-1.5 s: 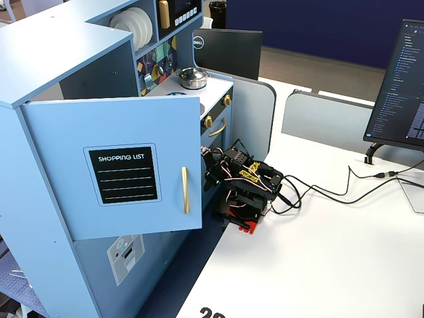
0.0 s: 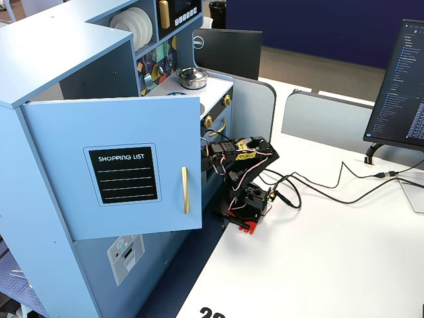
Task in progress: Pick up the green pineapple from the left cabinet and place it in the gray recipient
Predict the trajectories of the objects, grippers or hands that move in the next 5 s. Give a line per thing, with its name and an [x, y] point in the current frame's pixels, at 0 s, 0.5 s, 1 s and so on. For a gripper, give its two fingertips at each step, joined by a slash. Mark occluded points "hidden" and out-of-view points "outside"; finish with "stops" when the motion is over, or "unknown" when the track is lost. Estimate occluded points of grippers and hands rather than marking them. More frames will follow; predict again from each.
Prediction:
green toy pineapple: hidden hidden hidden hidden hidden hidden hidden hidden [167, 94] [156, 99] hidden
black robot gripper: [170, 167]/[172, 176] [158, 166]/[163, 181] [147, 167]/[153, 184] [141, 174]/[144, 185] [139, 178]/[142, 186] [157, 165]/[159, 173] [170, 138]/[170, 146] [173, 108]/[169, 115] [167, 94]/[162, 101] [159, 100]/[153, 109] [168, 106]/[158, 118]

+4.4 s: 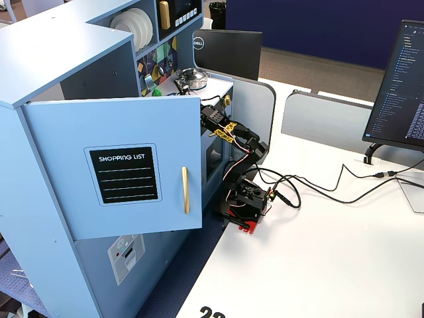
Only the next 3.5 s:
black robot gripper: [157, 100]/[152, 108] [166, 100]/[155, 113] [175, 132]/[170, 140] [185, 164]/[184, 167] [195, 195]/[199, 195] stops

